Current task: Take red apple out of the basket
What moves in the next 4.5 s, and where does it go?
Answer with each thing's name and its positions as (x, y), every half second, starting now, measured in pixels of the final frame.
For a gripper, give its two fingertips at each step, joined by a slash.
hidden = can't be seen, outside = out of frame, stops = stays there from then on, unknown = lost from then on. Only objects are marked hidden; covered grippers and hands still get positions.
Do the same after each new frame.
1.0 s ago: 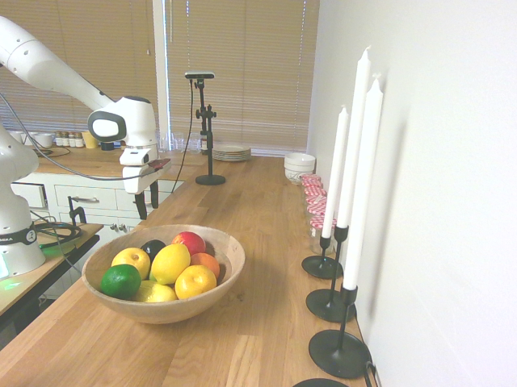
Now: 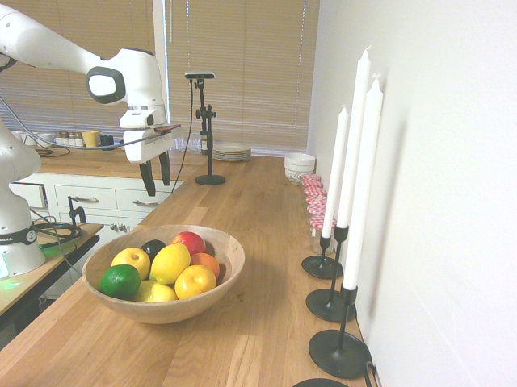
red apple: (188, 247) (188, 247) (188, 247) (189, 248) (188, 250) (191, 230) (199, 175) (208, 180) (217, 199) (227, 219)
robot gripper: (152, 195)/(166, 185) (169, 218)/(181, 205) (186, 241)/(195, 225) (189, 261)/(197, 244) (185, 268)/(194, 250) (186, 244)/(196, 229) (193, 183)/(204, 171) (203, 187)/(213, 176) (213, 207)/(222, 196) (223, 227)/(230, 216)

